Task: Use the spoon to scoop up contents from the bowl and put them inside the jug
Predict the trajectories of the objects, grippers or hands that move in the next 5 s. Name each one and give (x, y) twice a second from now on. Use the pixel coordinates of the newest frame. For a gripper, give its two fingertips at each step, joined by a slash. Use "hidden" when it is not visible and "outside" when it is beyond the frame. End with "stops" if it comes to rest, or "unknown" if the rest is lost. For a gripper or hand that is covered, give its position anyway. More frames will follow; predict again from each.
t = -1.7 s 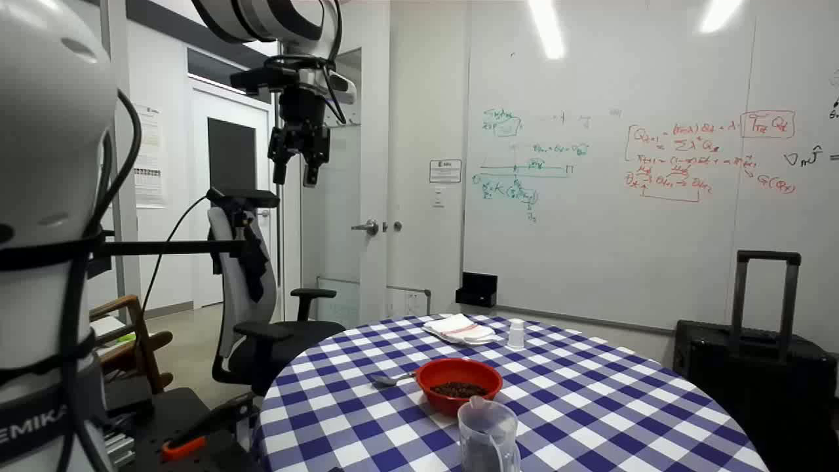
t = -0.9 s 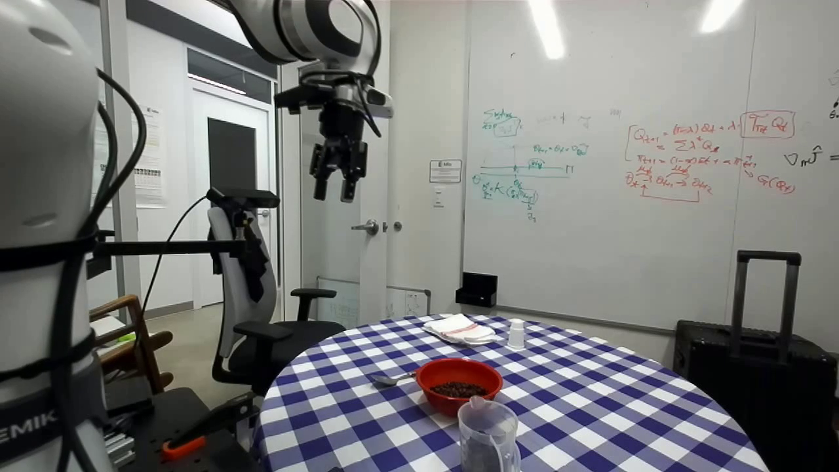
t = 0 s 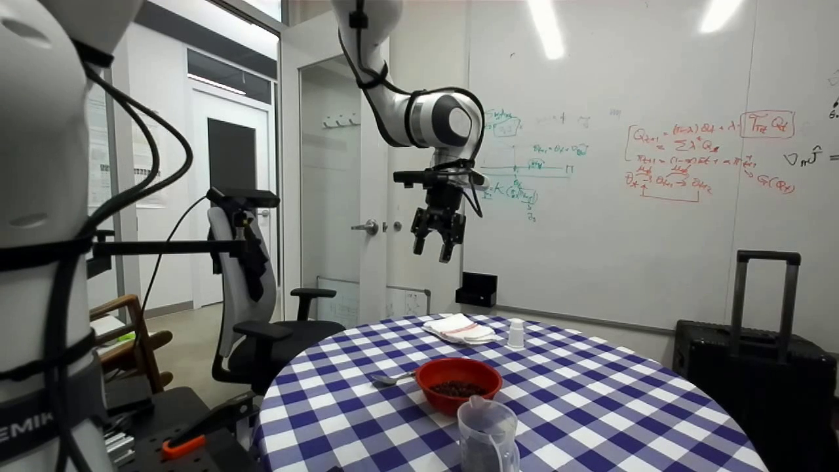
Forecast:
gripper: (444, 262)/(419, 255) (437, 298)/(418, 290) (455, 329)/(437, 320) (467, 338)/(449, 328) (467, 353)/(447, 341) (460, 361)/(440, 349) (453, 369)/(434, 356) (449, 371)/(435, 361) (443, 365)/(439, 363) (443, 365)/(439, 363) (451, 363)/(447, 360)

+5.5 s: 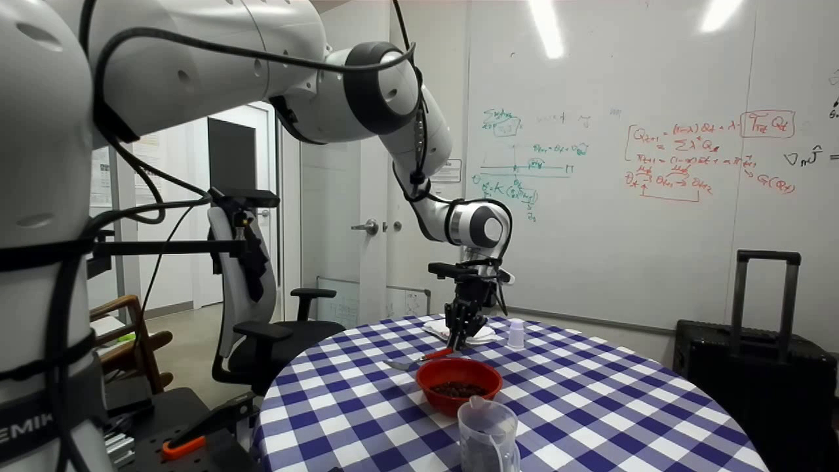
metal spoon with red handle: (419, 359) (433, 345) (464, 340) (489, 354) (479, 357) (473, 363) (484, 370) (487, 371) (481, 363) (490, 366) (502, 371)
gripper: (457, 353)/(452, 350) (469, 336)/(463, 334) (498, 326)/(492, 324) (531, 333)/(525, 331) (522, 334)/(517, 332) (514, 334)/(511, 332) (529, 333)/(526, 332) (528, 332)/(526, 331) (517, 319)/(516, 319) (531, 317)/(530, 318) (537, 329)/(535, 330)

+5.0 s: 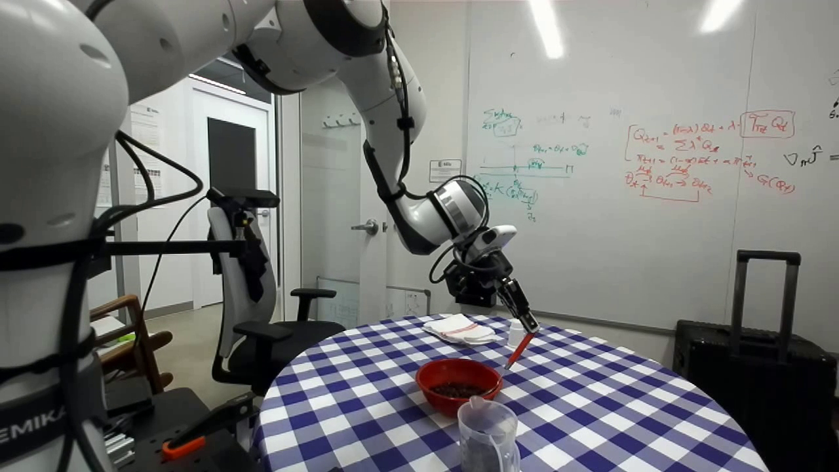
metal spoon with red handle: (502, 371) (493, 374) (491, 376) (487, 381) (488, 379) (489, 380) (491, 382) (492, 382) (497, 382) (496, 377) (496, 374)
red bowl of beans: (459, 385) (462, 385) (463, 385) (468, 383) (469, 379) (471, 379) stops
gripper: (537, 329)/(535, 330) (526, 334)/(524, 335) (527, 342)/(526, 343) (529, 358)/(529, 358) (532, 363)/(532, 363) (534, 362)/(533, 361) (537, 360)/(536, 359) (539, 361)/(538, 359) (546, 365)/(546, 363) (548, 362)/(548, 359) (550, 358)/(549, 355)

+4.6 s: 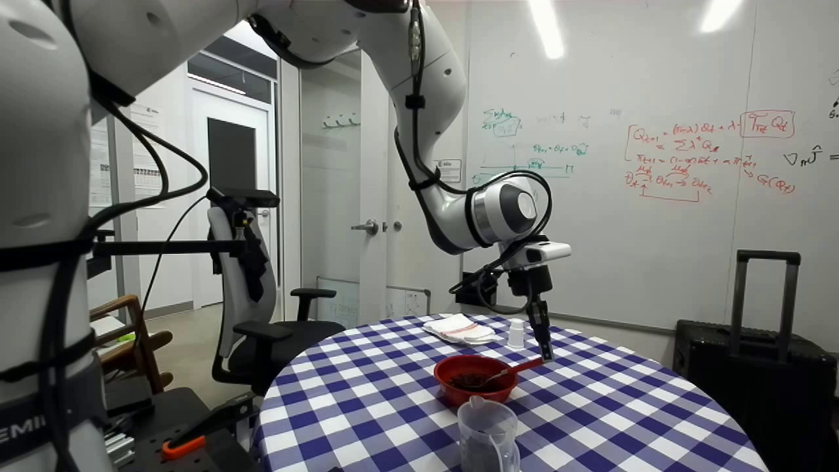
metal spoon with red handle: (496, 376) (496, 373) (496, 370) (495, 357) (490, 350) (487, 351) (485, 357) (488, 367) (500, 378) (511, 380) (523, 381)
gripper: (549, 360)/(549, 357) (549, 359)/(548, 356) (548, 356)/(546, 353) (548, 340)/(545, 337) (541, 335)/(537, 332) (539, 338)/(534, 336) (544, 342)/(539, 340) (549, 354)/(544, 351) (569, 368)/(564, 364) (585, 365)/(579, 361) (597, 360)/(592, 356)

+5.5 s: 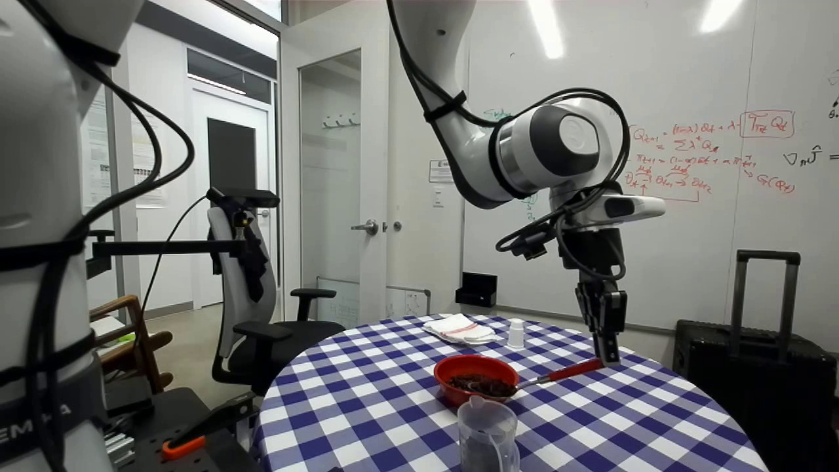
metal spoon with red handle: (535, 382) (537, 388) (539, 395) (541, 401) (544, 404) (546, 405) (545, 395) (543, 389) (541, 387) (541, 384) (538, 375)
gripper: (612, 364)/(607, 361) (611, 370)/(607, 366) (606, 375)/(603, 372) (615, 377)/(612, 375) (617, 376)/(614, 374) (620, 372)/(618, 371) (616, 359)/(614, 359) (610, 348)/(609, 349) (605, 345)/(604, 346) (605, 334)/(605, 337) (603, 323)/(604, 327)

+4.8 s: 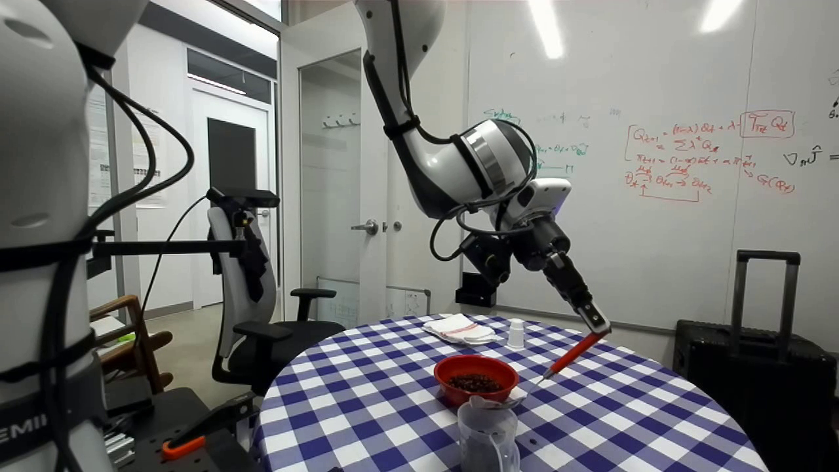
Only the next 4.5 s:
metal spoon with red handle: (540, 380) (536, 368) (534, 362) (528, 360) (510, 336) (472, 304) (445, 307) (418, 311) (414, 328) (415, 349)
gripper: (606, 328)/(607, 332) (596, 318)/(597, 322) (592, 307)/(592, 312) (582, 318)/(581, 321) (565, 299)/(560, 300) (514, 273)/(508, 274) (460, 268)/(455, 268) (444, 288)/(438, 288) (451, 318)/(445, 317) (449, 334)/(443, 333)

